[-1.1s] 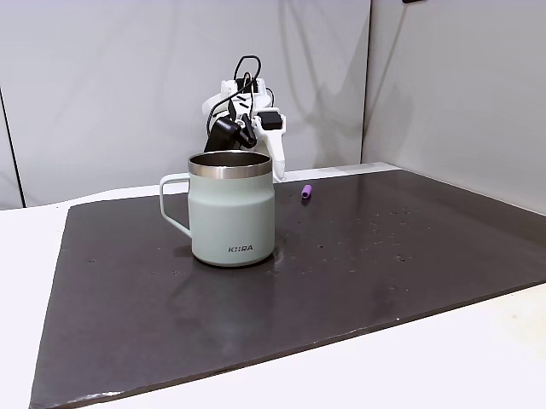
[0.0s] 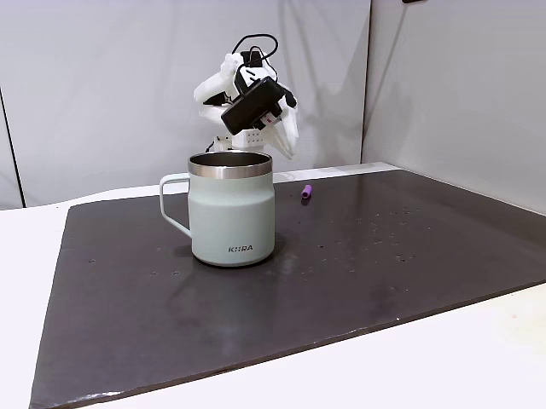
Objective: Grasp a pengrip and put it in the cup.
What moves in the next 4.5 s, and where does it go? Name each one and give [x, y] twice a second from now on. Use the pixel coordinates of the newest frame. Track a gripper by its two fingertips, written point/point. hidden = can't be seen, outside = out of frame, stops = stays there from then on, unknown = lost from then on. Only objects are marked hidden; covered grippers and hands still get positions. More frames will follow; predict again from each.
purple pen grip: [306, 192] [306, 192] [306, 192] [306, 192] [304, 191] [300, 183] [280, 148] [246, 108] [228, 98] hidden
white robot gripper: [289, 158]/[294, 153] [293, 164]/[317, 155] [298, 181]/[324, 177] [296, 196]/[322, 193] [298, 195]/[311, 193] [297, 187]/[305, 184] [276, 150]/[285, 148] [241, 110]/[250, 107] [224, 102]/[232, 98] [222, 105]/[251, 90]

